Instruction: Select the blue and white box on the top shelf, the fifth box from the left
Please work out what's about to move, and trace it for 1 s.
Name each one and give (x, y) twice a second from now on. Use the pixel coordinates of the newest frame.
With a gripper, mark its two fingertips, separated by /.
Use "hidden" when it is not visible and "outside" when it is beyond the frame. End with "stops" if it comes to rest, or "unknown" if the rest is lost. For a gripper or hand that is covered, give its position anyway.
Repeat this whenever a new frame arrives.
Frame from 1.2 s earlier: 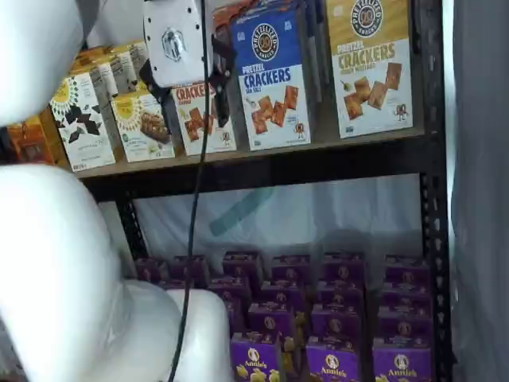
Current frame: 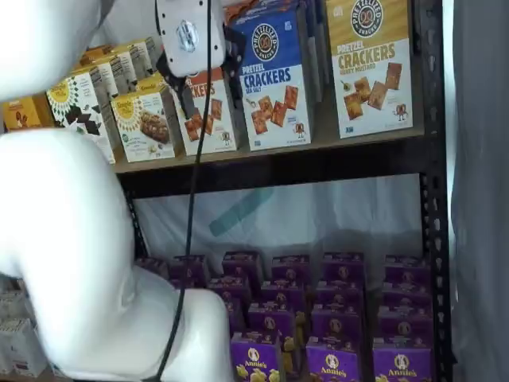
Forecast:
gripper: (188, 119)/(237, 107) (196, 98)/(243, 86) (201, 79)/(248, 65)

